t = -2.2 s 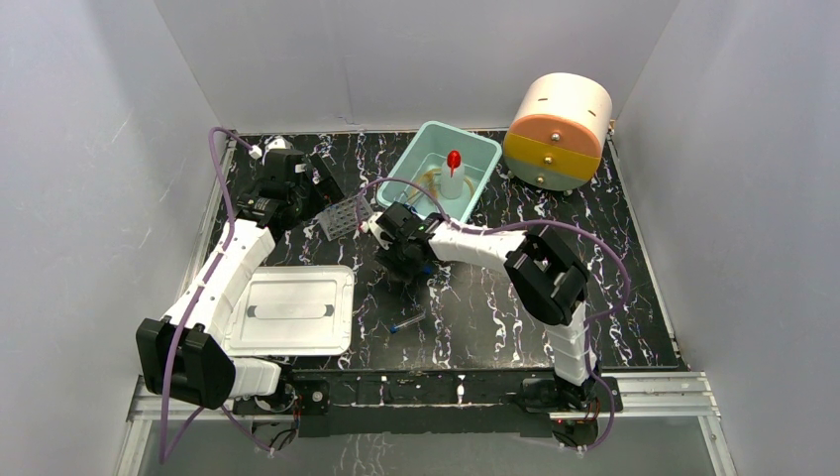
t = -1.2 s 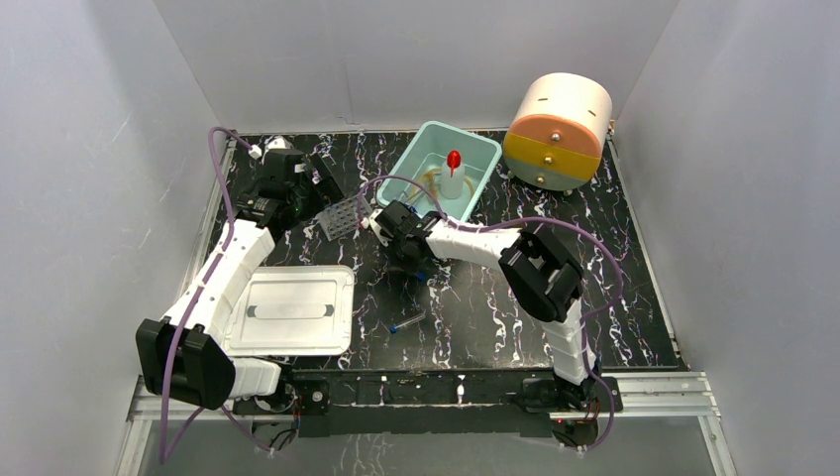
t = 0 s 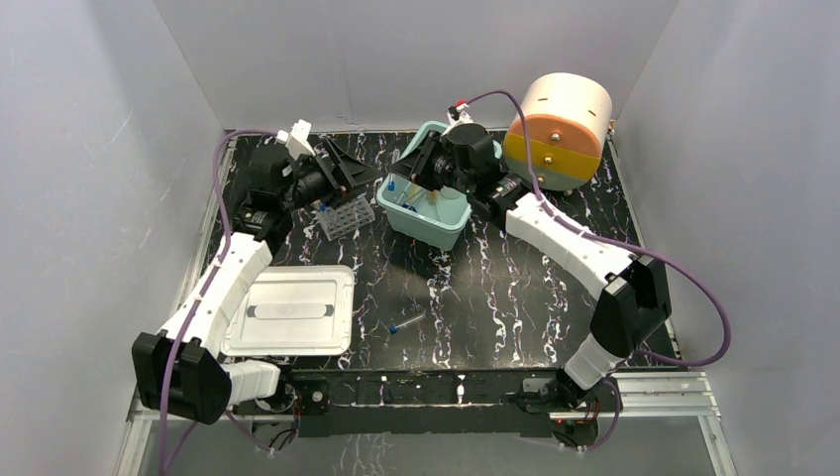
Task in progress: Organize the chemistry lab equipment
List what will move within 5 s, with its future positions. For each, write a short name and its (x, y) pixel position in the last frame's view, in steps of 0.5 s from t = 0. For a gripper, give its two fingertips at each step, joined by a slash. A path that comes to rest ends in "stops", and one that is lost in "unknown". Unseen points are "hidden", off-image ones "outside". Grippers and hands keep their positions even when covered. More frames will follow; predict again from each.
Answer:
blue-capped test tube: (394, 170) (386, 156) (383, 157) (390, 172) (399, 191) (399, 188) (397, 181) (397, 164) (398, 159) (396, 158) (383, 171)
robot's left gripper: (368, 186)/(381, 172) (383, 174)/(386, 169) (383, 173)/(385, 170) (385, 188)/(387, 187) (391, 202)/(393, 202) (392, 201)/(394, 201) (387, 186)/(396, 179) (385, 170)/(387, 161) (385, 162)/(386, 156) (386, 161)/(386, 158) (380, 178)/(381, 175)
robot's right gripper: (393, 167)/(396, 168) (383, 158)/(386, 160) (381, 156)/(386, 161) (391, 148)/(401, 158) (396, 165)/(403, 173) (398, 176)/(401, 180) (401, 166)/(403, 169) (406, 150)/(407, 154) (406, 146)/(407, 150) (403, 146)/(403, 150) (410, 146)/(418, 162)

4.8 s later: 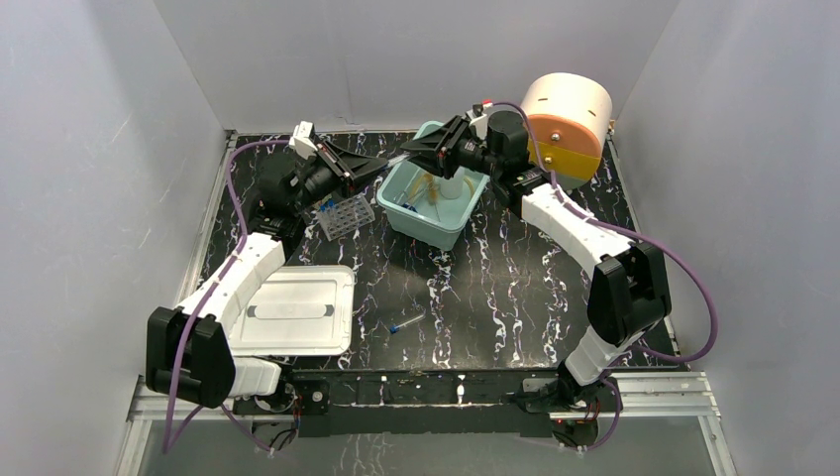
blue-capped test tube: (395, 160) (367, 186) (314, 218) (310, 211) (308, 202) (307, 199) (309, 200) (314, 203) (320, 207) (323, 213) (324, 215)
robot's left gripper: (386, 163)/(386, 160) (354, 188)/(356, 185) (319, 228)/(322, 226) (316, 217)/(319, 216) (319, 205)/(322, 204) (320, 205)/(324, 204) (324, 207)/(327, 206) (322, 210)/(325, 210) (323, 211)/(326, 210) (323, 216)/(327, 215) (323, 218)/(328, 217)
robot's right gripper: (403, 145)/(404, 153) (429, 146)/(441, 160) (448, 149)/(464, 159) (459, 153)/(478, 161) (463, 156)/(484, 162) (467, 159)/(488, 164) stops

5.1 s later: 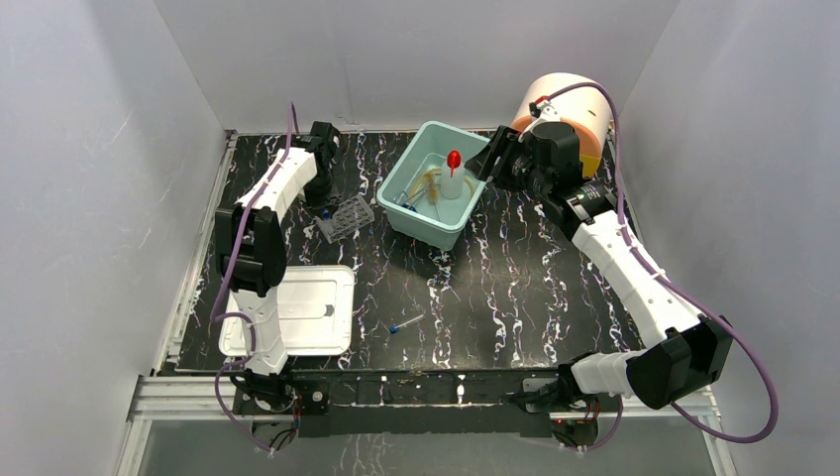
blue-capped test tube: (407, 322) (407, 322) (407, 322) (407, 322) (407, 322) (407, 322) (406, 320) (403, 318) (397, 291) (389, 264) (384, 254)
robot's left gripper: (323, 218)/(328, 217) (321, 216)/(332, 213) (317, 200)/(337, 194) (315, 174)/(339, 162) (314, 170)/(336, 155) (315, 171)/(337, 156) (317, 177)/(339, 162) (319, 184)/(341, 169) (319, 193)/(340, 177) (339, 230)/(358, 213) (372, 254)/(381, 243)
robot's right gripper: (468, 163)/(489, 169) (468, 163)/(488, 169) (438, 180)/(459, 176) (394, 277)/(401, 251) (409, 317)/(408, 295) (409, 326)/(408, 308) (408, 323)/(408, 315) (406, 320)/(406, 317) (400, 293)/(401, 289) (395, 267)/(397, 264) (388, 259)/(390, 256)

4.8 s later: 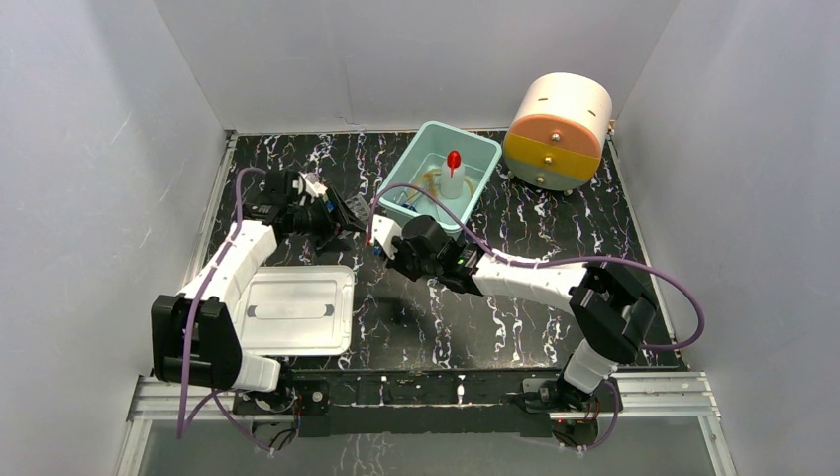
blue-capped test tube: (385, 255) (383, 252) (381, 251) (381, 251) (362, 235) (327, 211) (324, 209) hidden hidden hidden hidden
robot's left gripper: (351, 246)/(368, 230) (375, 252)/(381, 244) (375, 251)/(380, 246) (376, 251)/(379, 247) (375, 250)/(378, 247) (344, 221)/(347, 218) (312, 214)/(316, 213) (321, 216)/(325, 215) stops

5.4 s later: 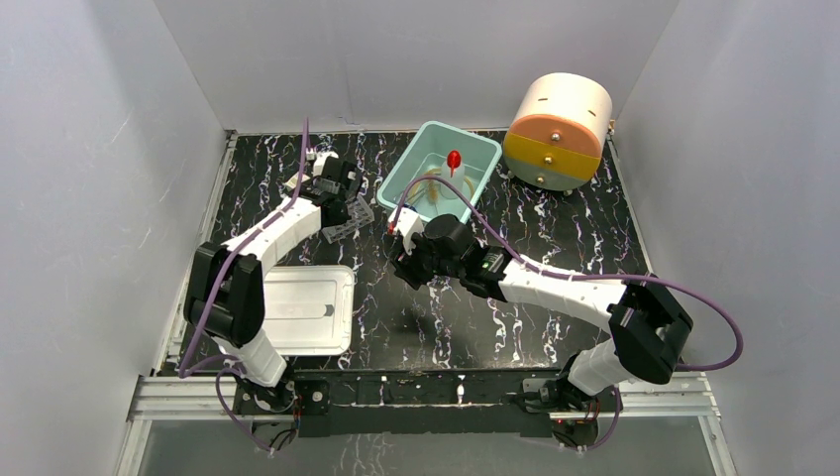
white plastic lid: (289, 310) (289, 310) (289, 310) (289, 310) (289, 310) (289, 310) (289, 310) (289, 310) (288, 303) (287, 285) (290, 291)
robot's left gripper: (327, 218)/(331, 217) (327, 221)/(331, 221) (325, 221)/(331, 220) (321, 225)/(336, 222) (315, 199)/(344, 191) (330, 253)/(350, 246) (349, 302)/(357, 301) (352, 308)/(358, 307) (347, 293)/(348, 293) (338, 259)/(339, 258) (331, 251)/(332, 251)
robot's right gripper: (395, 271)/(406, 254) (395, 270)/(406, 254) (395, 270)/(406, 254) (395, 270)/(406, 254) (394, 259)/(408, 245) (403, 228)/(422, 220) (419, 217)/(438, 214) (420, 220)/(439, 218) (421, 221)/(441, 219) (391, 237)/(415, 226) (356, 275)/(374, 261)

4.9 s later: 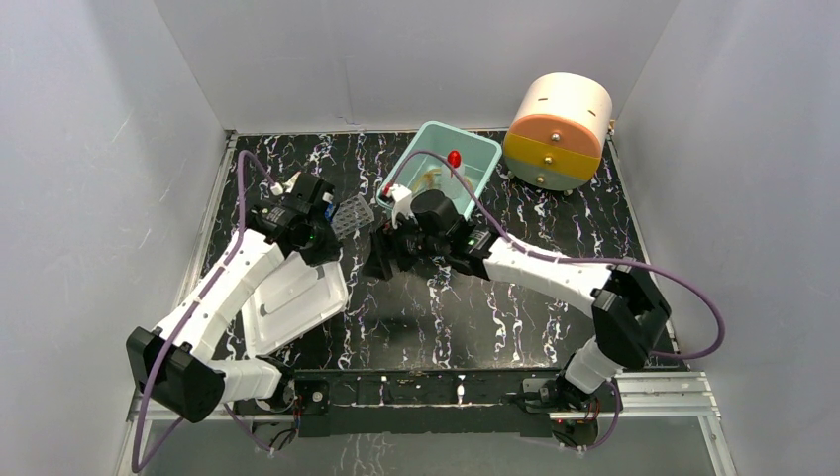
white plastic lid: (290, 293) (291, 289) (291, 288) (285, 285) (304, 260) (343, 284) (350, 278) stops
robot's left gripper: (333, 256)/(334, 256) (331, 247)/(332, 247) (327, 243)/(328, 242) (310, 221)/(325, 207) (295, 200)/(323, 173) (329, 219)/(356, 194) (337, 239)/(364, 211) (340, 231)/(367, 202) (345, 237)/(361, 221) (352, 234)/(359, 227) (340, 244)/(347, 237)
robot's right gripper: (362, 269)/(382, 254) (346, 280)/(360, 268) (334, 267)/(337, 266) (333, 258)/(336, 257) (353, 232)/(356, 229) (373, 238)/(375, 235) (376, 232)/(378, 229) (374, 231)/(376, 228) (372, 227)/(373, 224) (357, 244)/(366, 216) (345, 220)/(363, 191)

